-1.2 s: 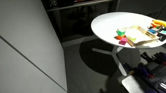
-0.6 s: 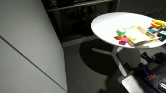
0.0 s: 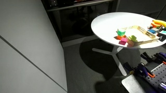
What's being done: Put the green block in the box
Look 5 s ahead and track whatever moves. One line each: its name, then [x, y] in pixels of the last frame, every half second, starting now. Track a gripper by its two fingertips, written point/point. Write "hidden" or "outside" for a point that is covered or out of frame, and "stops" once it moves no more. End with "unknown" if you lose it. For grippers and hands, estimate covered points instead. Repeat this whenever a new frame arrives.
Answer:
black robot gripper: outside [153, 4]/[160, 4] [142, 9]/[149, 9] [136, 14]/[143, 14] [131, 19]/[139, 17] [131, 19]/[139, 17] [128, 22]/[136, 20] [125, 26]/[132, 23] [122, 30]/[129, 27] [121, 32]/[127, 29] [122, 33]/[128, 30]

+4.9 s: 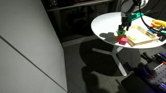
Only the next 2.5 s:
green block: [121, 33] [124, 32] [132, 31] [136, 36] [138, 37] [139, 38]
black robot gripper: [121, 33]/[127, 30] [125, 32]/[129, 30] [132, 30]/[138, 28] [136, 28]/[144, 25] [137, 24]/[145, 22] [138, 21]/[146, 19]

